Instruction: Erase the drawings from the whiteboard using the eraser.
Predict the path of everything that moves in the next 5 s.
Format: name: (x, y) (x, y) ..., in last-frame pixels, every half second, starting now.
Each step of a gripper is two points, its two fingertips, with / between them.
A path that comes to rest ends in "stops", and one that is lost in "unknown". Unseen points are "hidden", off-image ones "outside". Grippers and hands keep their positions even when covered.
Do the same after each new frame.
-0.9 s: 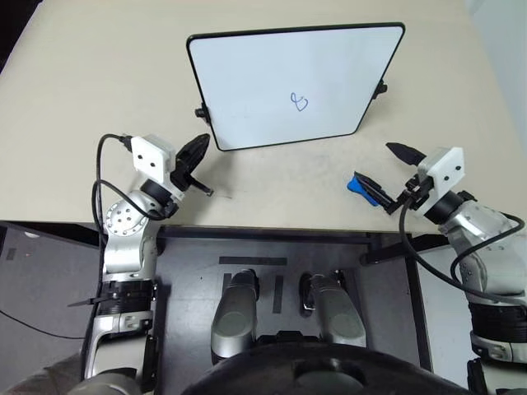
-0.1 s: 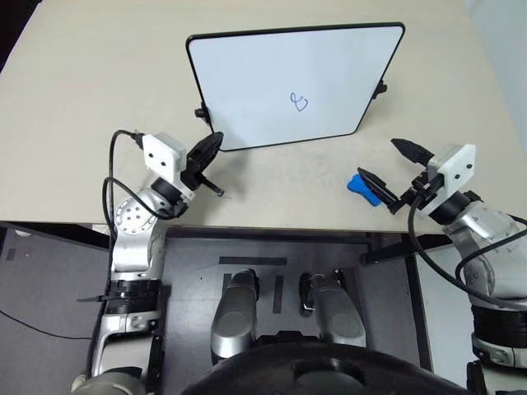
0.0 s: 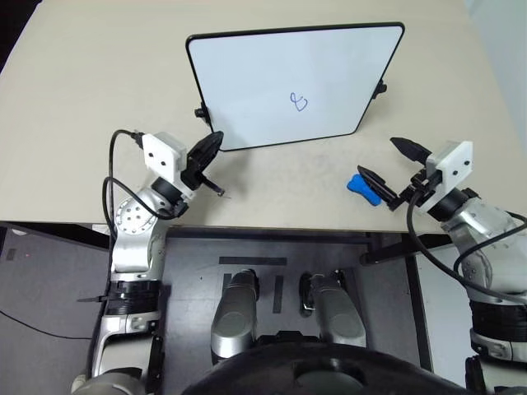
blue bone-shaped eraser: (366, 190) (366, 190) (366, 190) (368, 187) (368, 186) (367, 186) (366, 187) (365, 175) (362, 160) (334, 123) (314, 117)
left gripper: (221, 131)/(223, 133) (225, 143)/(227, 146) (234, 146)/(236, 149) stops
right gripper: (357, 166)/(390, 138) (344, 196)/(370, 167) (341, 205)/(366, 177) (342, 207)/(368, 180) (346, 202)/(366, 180) (352, 197)/(365, 181) (358, 191)/(363, 183) (357, 178)/(362, 172) (356, 163)/(361, 158) (328, 130)/(334, 124) (309, 125)/(313, 118)

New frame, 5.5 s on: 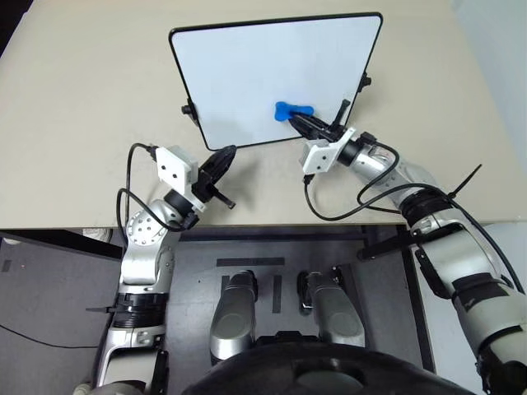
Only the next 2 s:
blue bone-shaped eraser: (294, 112) (308, 97) (339, 119) (375, 185) (375, 189)
left gripper: (235, 145)/(236, 148) (236, 144)/(238, 148) (236, 146)/(238, 149) (245, 142)/(246, 145) (245, 136)/(246, 139)
right gripper: (289, 119)/(291, 113) (302, 105)/(305, 97) (333, 125)/(337, 118) (368, 190)/(372, 184) (361, 188)/(390, 151)

